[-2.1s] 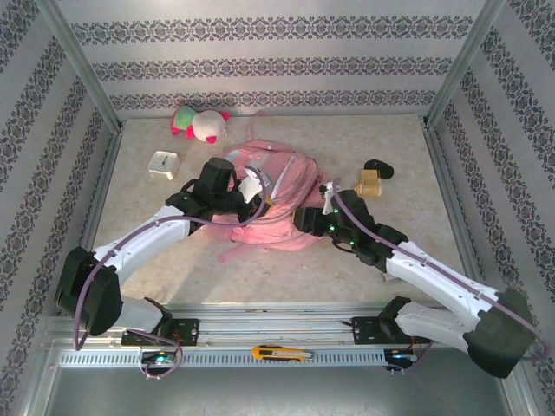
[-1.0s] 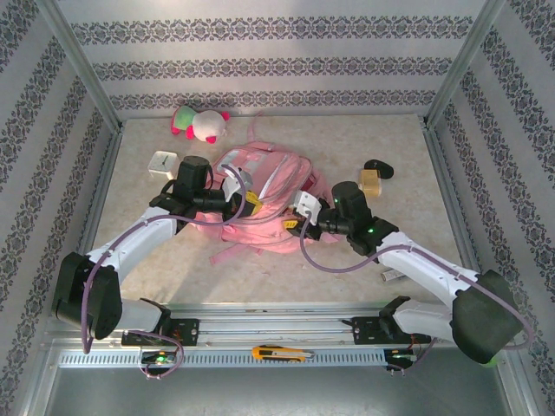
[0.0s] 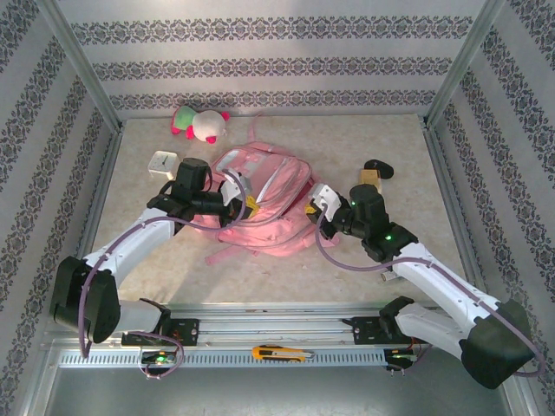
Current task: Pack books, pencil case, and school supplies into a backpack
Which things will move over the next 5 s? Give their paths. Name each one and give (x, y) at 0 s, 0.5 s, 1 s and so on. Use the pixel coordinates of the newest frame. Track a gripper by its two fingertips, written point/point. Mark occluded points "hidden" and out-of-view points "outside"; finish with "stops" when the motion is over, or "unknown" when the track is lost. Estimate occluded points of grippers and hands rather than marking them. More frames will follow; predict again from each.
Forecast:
robot's left gripper: (259, 208)/(260, 208) (257, 211)/(257, 212) (254, 205)/(256, 215) (249, 213)/(252, 234) (253, 223)/(255, 243) (253, 225)/(256, 244) (260, 229)/(261, 250) (271, 224)/(272, 246) (269, 222)/(269, 223) (263, 215)/(264, 217) (262, 215)/(262, 217)
robot's right gripper: (306, 207)/(306, 207) (292, 225)/(292, 225) (279, 233)/(279, 233) (263, 233)/(263, 233) (262, 232)/(262, 232) (274, 231)/(274, 231) (284, 230)/(284, 230) (289, 229)/(289, 229) (292, 229)/(294, 228) (293, 233)/(299, 227) (296, 237)/(304, 228)

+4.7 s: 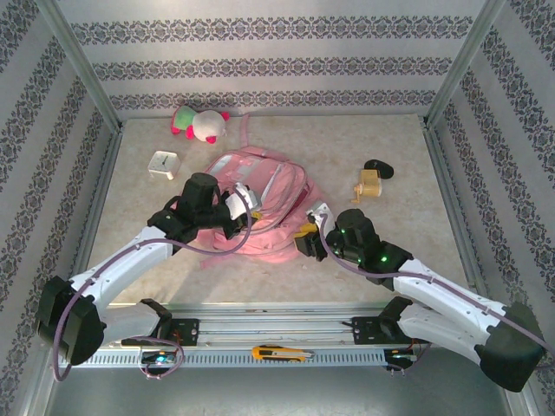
pink backpack: (258, 204) (258, 206) (259, 207) (259, 208) (259, 208) (258, 212) (249, 218) (241, 222) (242, 224) stops
robot's left gripper: (262, 215)/(262, 216) (262, 217)/(262, 218) (263, 218)/(263, 219) (264, 219)/(264, 221) (264, 219)/(264, 220) (260, 226)/(260, 227) (243, 235)/(244, 238) (277, 235)/(282, 255) (288, 230)/(293, 239) (274, 248)/(274, 249) (263, 260)/(263, 260)
robot's right gripper: (294, 235)/(301, 228) (296, 238)/(304, 228) (286, 239)/(295, 225) (280, 239)/(284, 231) (284, 231)/(284, 231) (307, 216)/(307, 216) (305, 217)/(305, 217) (300, 228)/(300, 228) (299, 227)/(299, 227) (305, 220)/(305, 220) (298, 209)/(298, 209)

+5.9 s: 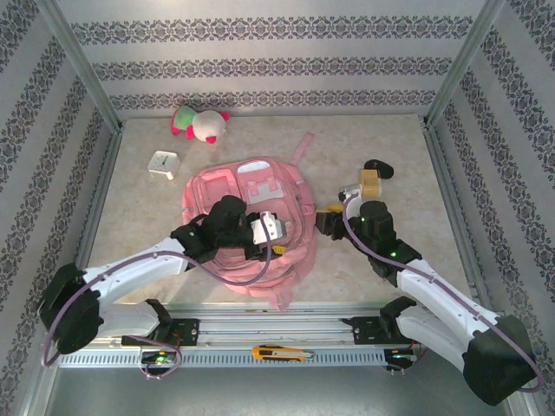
robot's left gripper: (283, 229)/(286, 251) (273, 229)/(277, 255) (269, 236)/(269, 236) (256, 232)/(256, 232) (254, 236)/(254, 236) (254, 237)/(254, 237) (253, 236)/(253, 236) (254, 235)/(254, 235) (252, 232)/(252, 232) stops
robot's right gripper: (317, 211)/(329, 207) (316, 221)/(328, 218) (320, 211)/(333, 208) (301, 205)/(307, 192) (292, 215)/(291, 201) (290, 223)/(286, 210) (284, 234)/(281, 224) (284, 234)/(282, 224) (299, 218)/(302, 205) (294, 223)/(297, 209) (281, 227)/(282, 219)

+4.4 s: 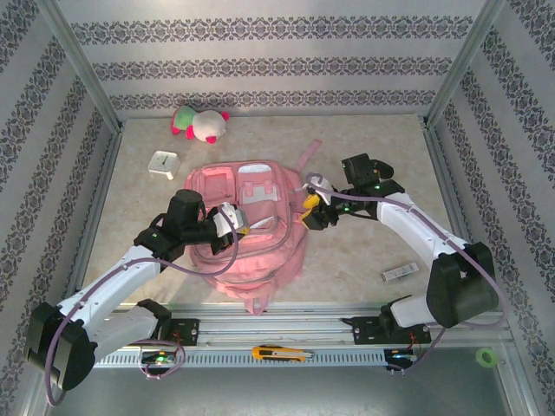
pink backpack: (246, 229) (246, 229) (247, 228) (250, 226) (255, 221) (258, 217) (260, 216) (260, 216) (264, 215) stops
robot's left gripper: (251, 231)/(251, 231) (252, 230)/(252, 230) (253, 229)/(253, 229) (254, 226)/(254, 226) (264, 219)/(264, 219) (264, 188)/(274, 199) (217, 206)/(231, 207) (225, 231)/(234, 230) (234, 226)/(241, 225) (234, 216)/(242, 216) (229, 226)/(238, 227)
robot's right gripper: (299, 219)/(304, 206) (281, 228)/(282, 217) (282, 222)/(283, 221) (282, 222)/(282, 222) (283, 227)/(283, 227) (294, 222)/(294, 222) (292, 224)/(292, 224) (295, 228)/(295, 228) (277, 235)/(277, 235) (261, 239)/(269, 234) (283, 228)/(287, 216)

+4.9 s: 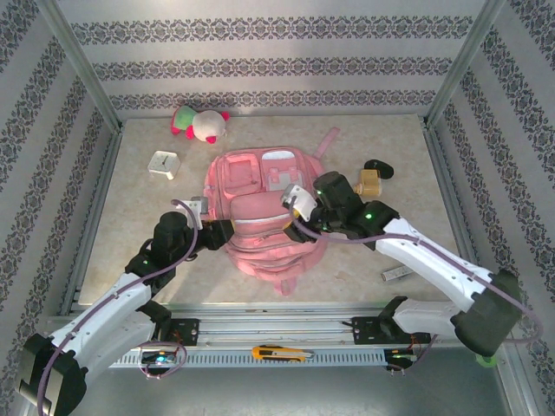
pink backpack: (268, 213) (268, 213) (268, 213) (269, 212) (269, 212) (270, 213) (271, 215) (275, 214) (277, 215) (278, 218) (279, 222)
robot's left gripper: (228, 223)/(237, 224) (229, 228)/(238, 230) (244, 239)/(251, 245) (263, 238)/(270, 244) (259, 233)/(259, 233) (247, 231)/(251, 234) (252, 226)/(262, 230) (260, 226)/(260, 226) (248, 219)/(248, 219) (226, 212)/(226, 212) (222, 200)/(235, 210)
robot's right gripper: (284, 227)/(291, 215) (281, 233)/(281, 221) (277, 218)/(277, 218) (276, 216)/(276, 216) (276, 211)/(276, 211) (280, 209)/(280, 209) (268, 212)/(268, 212) (264, 213)/(264, 213) (267, 208)/(267, 208) (278, 210)/(278, 210) (281, 212)/(281, 212)

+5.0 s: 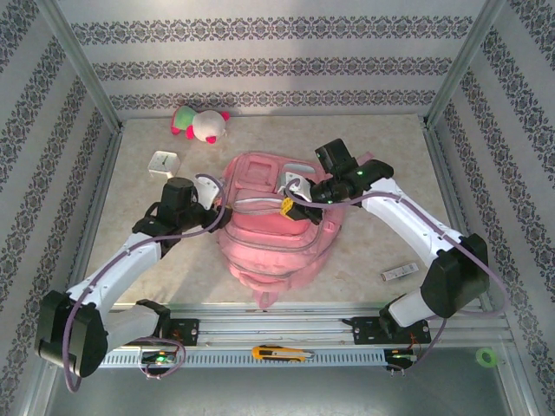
pink backpack: (279, 222) (279, 223) (270, 226) (265, 225) (265, 224) (265, 224) (266, 223) (266, 222) stops
yellow crank pencil sharpener: hidden hidden (369, 184) (369, 184) (369, 184) (369, 183) (369, 183) (369, 182) (319, 204) (286, 210) (270, 207)
robot's left gripper: (222, 200)/(235, 210) (251, 193)/(257, 218) (261, 205)/(261, 207) (256, 200)/(257, 202) (257, 196)/(258, 197) (258, 194)/(260, 195) (259, 193)/(261, 194) stops
robot's right gripper: (281, 212)/(281, 212) (279, 212)/(279, 212) (273, 198)/(273, 198) (311, 171)/(326, 156) (363, 181)/(390, 183) (361, 177)/(388, 179) (359, 180)/(380, 181) (361, 179)/(377, 179) (309, 195)/(318, 177) (274, 220)/(272, 198) (272, 213)/(277, 188)

